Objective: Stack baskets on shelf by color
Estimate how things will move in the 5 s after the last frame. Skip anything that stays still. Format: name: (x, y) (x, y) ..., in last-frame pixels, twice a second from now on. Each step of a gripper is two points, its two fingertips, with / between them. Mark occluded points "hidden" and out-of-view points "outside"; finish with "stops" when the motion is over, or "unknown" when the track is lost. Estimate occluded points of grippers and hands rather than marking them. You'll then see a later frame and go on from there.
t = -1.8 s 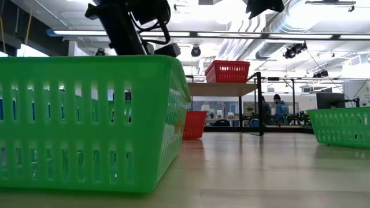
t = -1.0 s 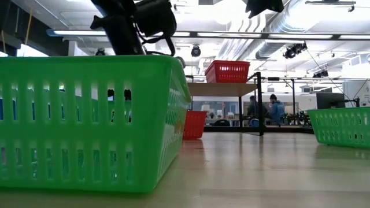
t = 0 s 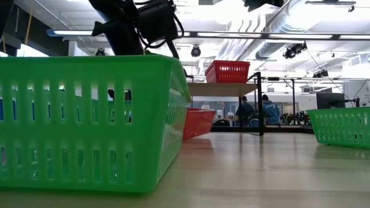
red plastic basket: (188, 123) (198, 98) (205, 75) (203, 59) (196, 51) (193, 46) (194, 43) (195, 42) (195, 40) (194, 41) (197, 44)
robot's left gripper: (160, 115)/(160, 115) (169, 96)/(169, 96) (175, 69)/(175, 69) (180, 51)/(180, 51) (173, 43)/(173, 43) (171, 39)/(171, 39) (172, 37)/(172, 37) (174, 34)/(174, 34) (175, 32)/(175, 32) (178, 31)/(179, 32) (181, 28)/(190, 28)
robot's right gripper: (246, 7)/(248, 12) outside/(249, 3) (246, 3)/(249, 8) (249, 16)/(254, 22) (254, 31)/(260, 37) (238, 39)/(247, 48) (221, 30)/(229, 41) (211, 44)/(219, 54) (212, 49)/(215, 52) (212, 55)/(212, 55) (214, 58)/(214, 58)

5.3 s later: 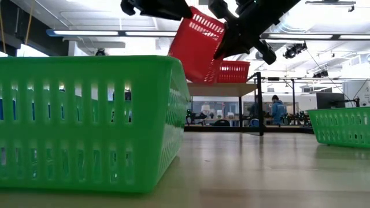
red plastic basket: (198, 46) (204, 28) (214, 6) (223, 8) (227, 17) (227, 27) (226, 36) (228, 48) (230, 57) stops
robot's left gripper: (181, 17)/(190, 15) outside (164, 4)/(172, 5) (177, 32)/(184, 33) (175, 36)/(182, 39) (169, 47)/(175, 51) stops
robot's right gripper: (214, 58)/(214, 58) (219, 39)/(219, 39) (227, 9)/(227, 9) (242, 6)/(242, 6) (234, 28)/(234, 28) (234, 45)/(234, 45) (233, 44)/(233, 44) (237, 56)/(237, 56) (240, 61)/(240, 61) stops

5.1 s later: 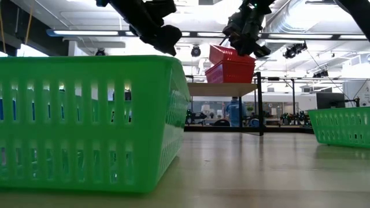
red plastic basket: (232, 58) (230, 68) (230, 68) (230, 68) (230, 68) (229, 69) (229, 69) (229, 69) (230, 69) (227, 69) (226, 69)
robot's right gripper: (239, 63)/(240, 63) (236, 58)/(239, 60) (233, 47)/(236, 48) (226, 64)/(230, 64) (220, 71)/(224, 71) (222, 81)/(225, 81) (225, 67)/(228, 67) (247, 60)/(250, 59) (250, 66)/(254, 66) stops

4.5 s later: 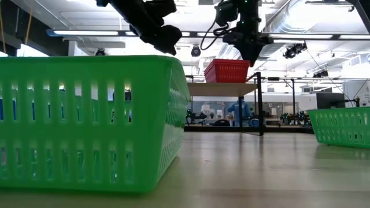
robot's left gripper: (168, 49)/(174, 53) (168, 49)/(174, 53) (151, 40)/(156, 44) (126, 47)/(131, 48) (111, 62)/(117, 63) (96, 73)/(103, 73) (85, 75)/(93, 76) (72, 79)/(80, 83) (62, 100)/(70, 103) (55, 113)/(63, 116) (57, 115)/(60, 116)
robot's right gripper: (248, 67)/(251, 67) (248, 67)/(251, 67) (252, 49)/(256, 49) (254, 37)/(257, 37) (262, 40)/(265, 42) (277, 42)/(279, 44) (273, 37)/(275, 39) (272, 37)/(274, 39) (269, 36)/(271, 39) stops

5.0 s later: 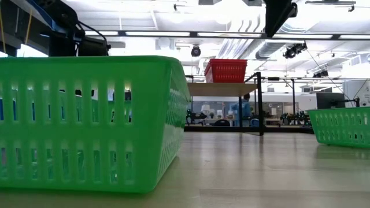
green plastic basket: hidden hidden hidden hidden (102, 54) (113, 42) (133, 25) (149, 17) (158, 19) (163, 26) (165, 30)
robot's left gripper: (57, 115)/(60, 116) (57, 112)/(58, 112) (64, 100)/(64, 100) (67, 89)/(67, 89) (81, 59)/(81, 59) (94, 37)/(94, 37) (117, 21)/(117, 21) (132, 14)/(132, 14) (138, 12)/(138, 12) (141, 21)/(141, 21) (144, 27)/(144, 27)
robot's right gripper: (268, 35)/(270, 37) (268, 34)/(269, 37) (266, 34)/(267, 37) (261, 33)/(262, 36) (261, 33)/(262, 36) (254, 30)/(256, 33) (244, 26)/(246, 29) (234, 15)/(237, 18) (221, 20)/(224, 24) (214, 35)/(218, 39) (202, 27)/(210, 33)

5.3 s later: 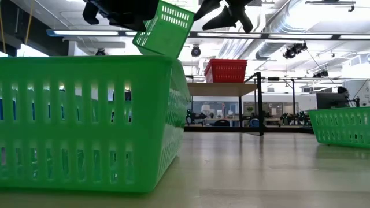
green plastic basket: (165, 31) (165, 31) (169, 27) (171, 28) (174, 32) (185, 33) (217, 20) (260, 12) (318, 10) (348, 42) (346, 76)
robot's left gripper: (144, 29)/(144, 29) (144, 29)/(144, 29) (149, 22)/(149, 22) (150, 22)/(151, 22) (154, 25)/(159, 25) (149, 11)/(157, 10) (148, 9)/(154, 7) stops
robot's right gripper: (194, 20)/(202, 28) (192, 18)/(199, 26) (186, 25)/(193, 32) (188, 35)/(188, 36) (189, 36)/(189, 36) (198, 40)/(198, 40) (226, 28)/(226, 28) (271, 7)/(271, 7) (320, 18)/(320, 18) (367, 48)/(367, 48) outside

